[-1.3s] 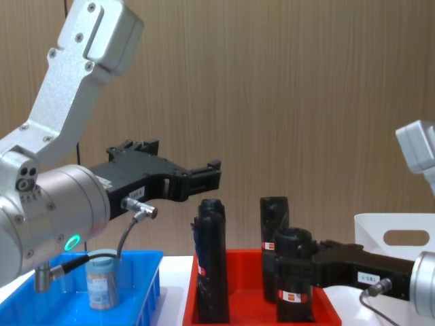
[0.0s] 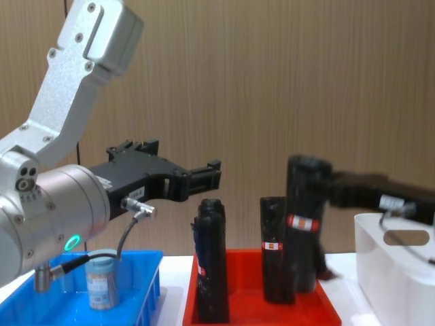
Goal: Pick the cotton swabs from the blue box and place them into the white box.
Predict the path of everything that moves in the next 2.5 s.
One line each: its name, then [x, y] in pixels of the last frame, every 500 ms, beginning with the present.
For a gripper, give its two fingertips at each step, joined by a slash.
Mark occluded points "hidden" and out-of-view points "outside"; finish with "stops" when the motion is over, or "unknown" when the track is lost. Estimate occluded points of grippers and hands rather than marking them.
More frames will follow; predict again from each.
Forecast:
black garbage bag roll: [304, 223] [352, 206] [401, 189] [431, 193] [433, 230] [434, 253]
right gripper: [299, 185]/[302, 174] outside outside outside outside [434, 192]/[424, 183]

